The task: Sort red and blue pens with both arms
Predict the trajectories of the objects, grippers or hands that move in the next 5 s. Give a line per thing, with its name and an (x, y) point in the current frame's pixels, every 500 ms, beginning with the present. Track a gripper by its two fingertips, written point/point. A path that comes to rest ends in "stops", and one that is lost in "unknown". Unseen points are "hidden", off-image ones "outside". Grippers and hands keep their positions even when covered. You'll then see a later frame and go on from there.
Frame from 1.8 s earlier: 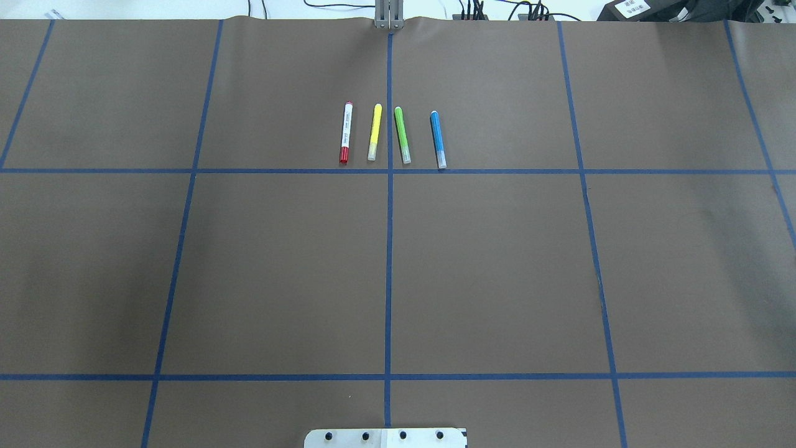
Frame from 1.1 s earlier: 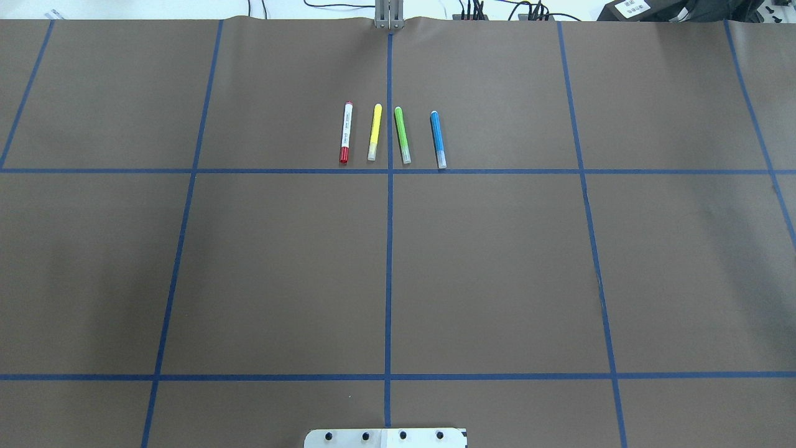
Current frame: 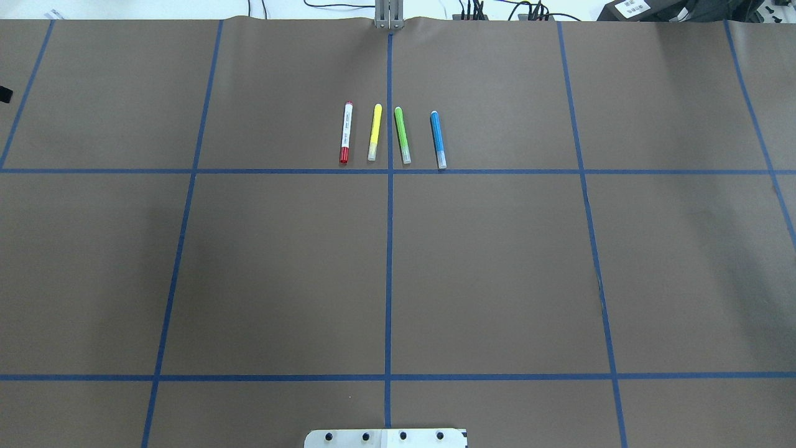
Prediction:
left gripper: outside outside (240, 131)/(193, 126) (286, 127)/(245, 123) (334, 128)/(300, 126) (355, 151)/(328, 149) (353, 161)/(330, 160) (352, 165)/(333, 164) stops

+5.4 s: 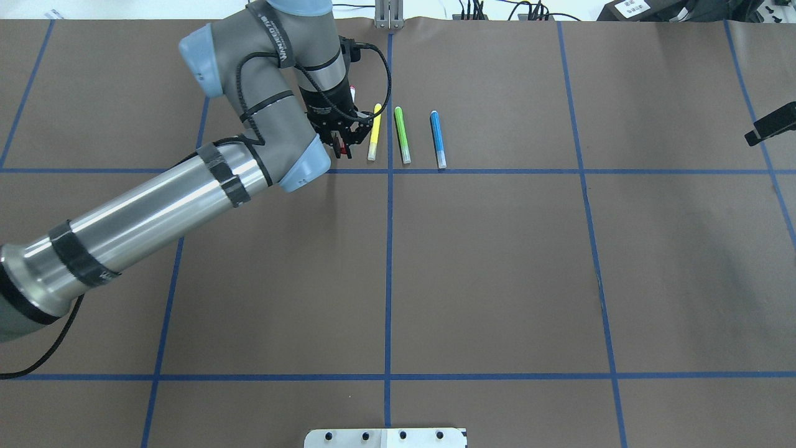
white marker with red cap: (346, 121) (257, 133) (133, 148) hidden hidden hidden hidden hidden hidden hidden hidden
left gripper: (350, 158)/(337, 157) (255, 178)/(243, 176) (127, 201)/(113, 200) outside outside outside outside outside outside outside outside

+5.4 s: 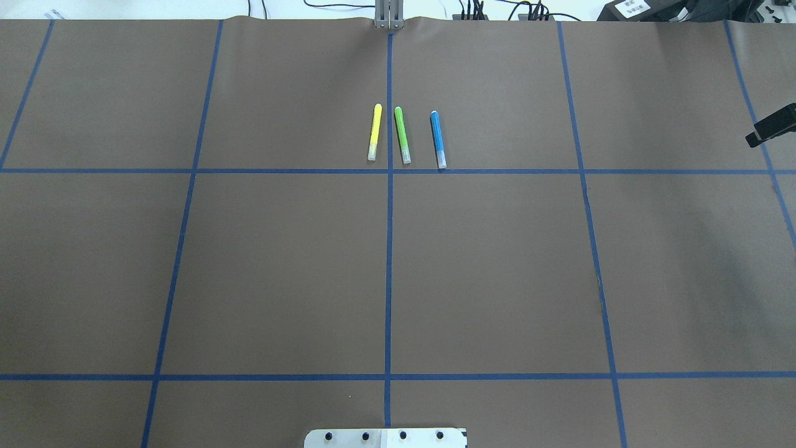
right gripper: (749, 143)/(795, 137) (749, 143)/(795, 137) (749, 143)/(795, 137) (749, 143)/(795, 137) (749, 143)/(795, 137) (748, 143)/(795, 137) (747, 143)/(795, 137) (731, 142)/(782, 135) (669, 131)/(718, 122) (562, 137)/(611, 133) (455, 144)/(505, 144)

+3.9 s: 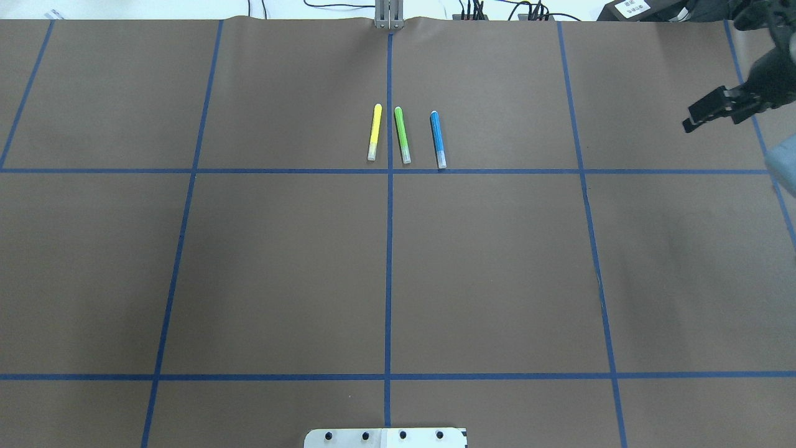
right gripper: (687, 129)/(735, 121) (580, 136)/(629, 132) (473, 143)/(522, 143) (428, 147)/(468, 147) (423, 154)/(454, 154) (425, 163)/(453, 163) (429, 167)/(453, 167) (431, 169)/(453, 168) stops

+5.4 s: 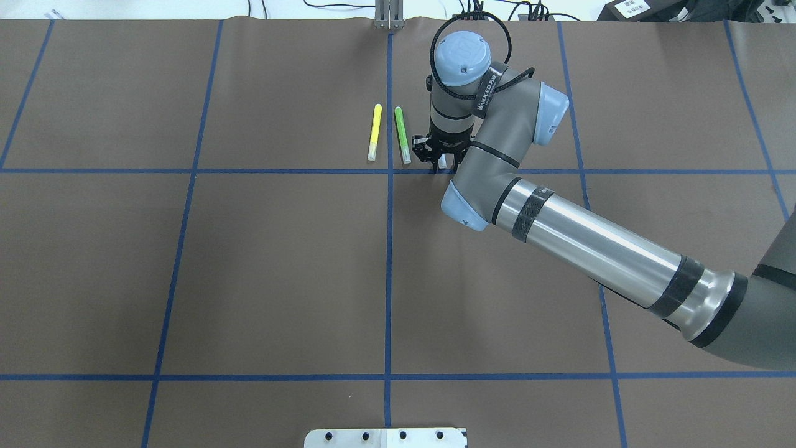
blue marker: (439, 139) (440, 139) (442, 135) (444, 118) (514, 106) (595, 104) (691, 114) (764, 122) hidden hidden hidden
right gripper: (435, 172)/(451, 171) (436, 172)/(450, 171) (438, 168)/(449, 168) (437, 152)/(449, 152) (513, 145)/(525, 144) (601, 145)/(613, 144) (708, 157)/(717, 154) (789, 165)/(795, 162) outside outside outside

